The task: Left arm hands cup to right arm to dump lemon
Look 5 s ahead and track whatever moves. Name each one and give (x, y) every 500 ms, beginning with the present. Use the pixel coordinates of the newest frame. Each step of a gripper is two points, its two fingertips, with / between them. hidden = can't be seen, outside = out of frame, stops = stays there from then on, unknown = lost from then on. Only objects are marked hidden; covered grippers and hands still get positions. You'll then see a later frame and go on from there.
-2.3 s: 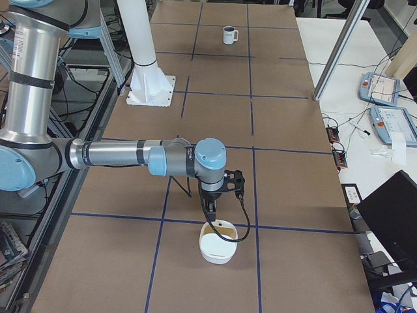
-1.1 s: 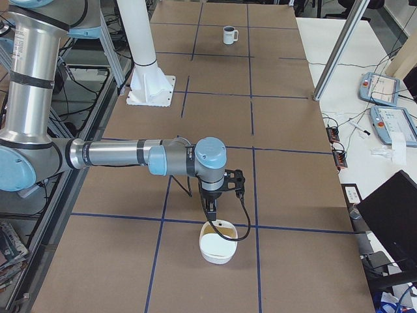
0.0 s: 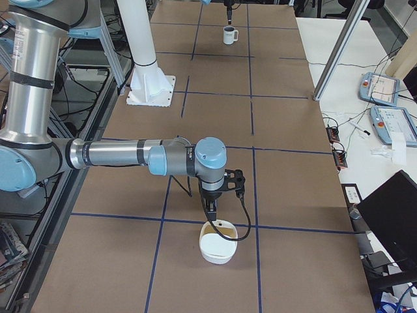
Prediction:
white mug: (230, 35) (230, 35) (230, 35) (231, 35) (237, 34) (242, 37) (244, 46) (244, 52) (243, 57) (242, 62) (240, 64)
robot's left gripper: (230, 21)/(230, 26) (228, 27)/(228, 32) (230, 31)/(230, 34) (230, 31)/(230, 32) (233, 29)/(233, 29) (241, 31)/(241, 32) (242, 39)/(243, 39) (243, 47)/(244, 47) (243, 51)/(243, 52) (240, 55)/(240, 55) (237, 58)/(237, 58)
robot's right gripper: (211, 195)/(212, 217) (211, 195)/(212, 217) (211, 195)/(212, 217) (211, 195)/(212, 217) (215, 191)/(219, 213) (236, 172)/(246, 187) (248, 140)/(263, 152) (248, 109)/(263, 117) (236, 87)/(249, 94) (228, 74)/(240, 81) (228, 71)/(240, 78)

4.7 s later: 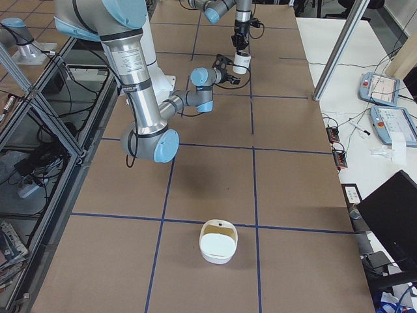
white mug: (242, 63) (239, 65) (237, 66) (236, 67) (235, 68) (236, 68) (236, 70) (245, 80) (254, 90) (246, 112) (233, 138)
robot's left gripper: (239, 56)/(239, 56) (236, 59)/(236, 59) (234, 60)/(234, 60) (232, 61)/(233, 61) (232, 61)/(232, 62) (231, 61)/(232, 62) (231, 52)/(239, 55) (235, 49)/(239, 54) (239, 41)/(239, 48) (240, 32)/(239, 39) (239, 31)/(239, 38)
robot's right gripper: (227, 72)/(239, 79) (229, 70)/(241, 77) (228, 70)/(240, 76) (228, 70)/(240, 76) (228, 70)/(240, 77) (229, 71)/(240, 76) (230, 72)/(241, 78) (235, 74)/(245, 80) (247, 89)/(256, 98) (245, 113)/(253, 125) (229, 137)/(236, 151)

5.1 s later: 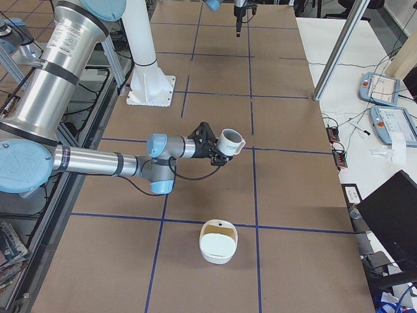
white mug: (231, 143) (217, 169) (208, 188) (212, 192) (215, 195) (216, 201) (218, 206) (219, 208) (219, 207) (219, 204) (225, 192)
robot's right gripper: (225, 142)/(233, 157) (211, 171)/(217, 189) (206, 177)/(209, 198) (210, 178)/(210, 196) (215, 179)/(213, 192) (222, 186)/(217, 193) (224, 197)/(219, 195) (225, 202)/(220, 195) (225, 202)/(220, 195) (224, 193)/(220, 194) (219, 182)/(218, 196)

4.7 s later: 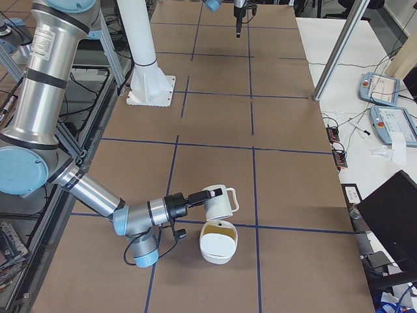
white mug: (219, 203) (228, 186) (238, 169) (257, 150) (267, 130) (269, 109) (266, 92) (255, 81) (245, 71) (244, 69) (243, 67)
robot's left gripper: (239, 32)/(239, 39) (239, 33)/(239, 39) (239, 33)/(239, 39) (238, 34)/(237, 40) (237, 36)/(236, 43) (235, 37)/(236, 43) (237, 38)/(240, 44) (239, 39)/(243, 44) (243, 43)/(247, 49) (243, 49)/(248, 53) (241, 54)/(245, 58)
robot's right gripper: (223, 189)/(219, 195) (219, 180)/(218, 197) (231, 161)/(233, 182) (251, 143)/(258, 163) (270, 122)/(280, 138) (271, 104)/(279, 115) (255, 90)/(262, 97) (247, 82)/(254, 88) (240, 74)/(247, 80) (239, 72)/(245, 78) (239, 71)/(245, 77)

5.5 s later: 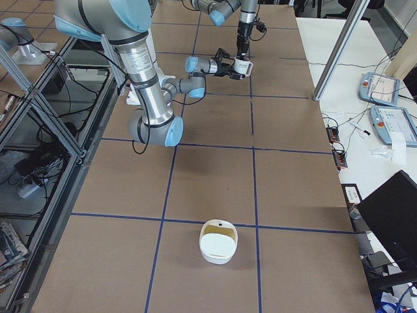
white mug: (243, 67) (243, 67) (242, 68) (242, 69) (242, 70) (246, 68) (255, 63) (261, 55) (259, 42) (256, 31) (247, 30)
robot's left gripper: (239, 57)/(242, 60) (238, 59)/(240, 61) (238, 60)/(239, 61) (238, 61)/(239, 62) (239, 63)/(239, 63) (242, 65)/(242, 65) (252, 59)/(253, 60) (261, 49)/(262, 49) (261, 34)/(262, 34) (253, 23)/(253, 23) (242, 18)/(242, 18)
robot's right gripper: (238, 70)/(245, 77) (238, 71)/(244, 77) (237, 71)/(244, 77) (237, 71)/(243, 77) (234, 69)/(241, 76) (233, 70)/(240, 77) (233, 68)/(240, 76) (231, 70)/(238, 79) (234, 70)/(242, 78) (251, 79)/(259, 86) (268, 98)/(276, 110)

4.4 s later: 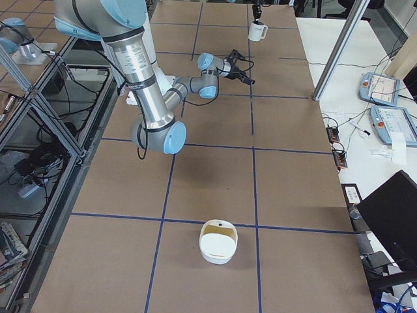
white mug: (257, 31) (249, 30) (241, 29) (234, 29) (234, 34) stops
robot's left gripper: (256, 25)/(256, 25) (244, 19)/(244, 19) (236, 18)/(236, 18) (233, 26)/(233, 26) (234, 30)/(234, 30) (233, 29)/(233, 31) (231, 12)/(229, 18) outside stops
robot's right gripper: (246, 76)/(255, 83) (264, 94)/(272, 104) (274, 116)/(282, 130) (264, 142)/(274, 159) (253, 153)/(261, 171) (248, 159)/(256, 178) (244, 170)/(253, 189) (237, 178)/(244, 201) (227, 186)/(231, 209) (223, 188)/(226, 211) (220, 191)/(222, 214)

